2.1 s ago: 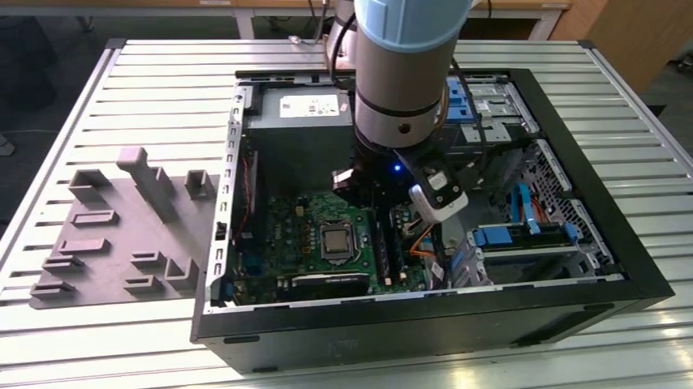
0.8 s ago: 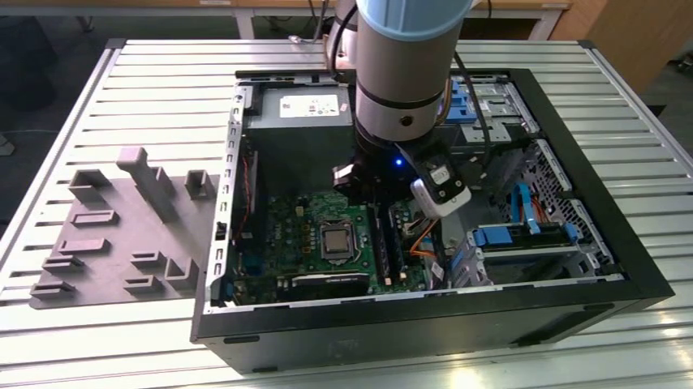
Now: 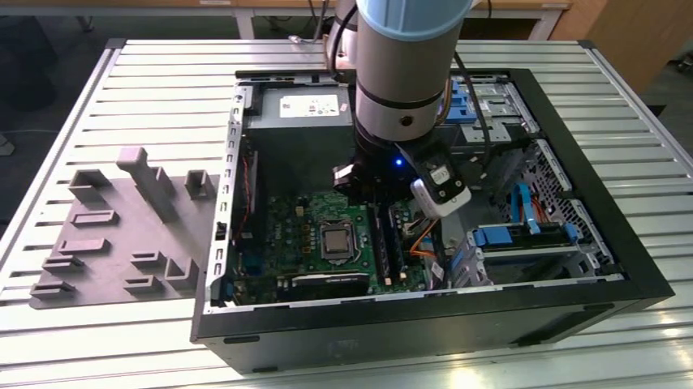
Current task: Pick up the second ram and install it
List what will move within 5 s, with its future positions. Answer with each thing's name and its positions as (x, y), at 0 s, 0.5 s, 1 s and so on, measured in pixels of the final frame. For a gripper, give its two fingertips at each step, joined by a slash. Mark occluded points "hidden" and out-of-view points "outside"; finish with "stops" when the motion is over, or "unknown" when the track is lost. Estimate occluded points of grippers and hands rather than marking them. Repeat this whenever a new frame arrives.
gripper: (383, 214)/(382, 214) (383, 213)/(382, 213) (382, 211)/(382, 212) (382, 210)/(381, 210) (382, 209)/(381, 209) (381, 208)/(381, 208) (381, 206)/(381, 206) (381, 204)/(380, 204) stops

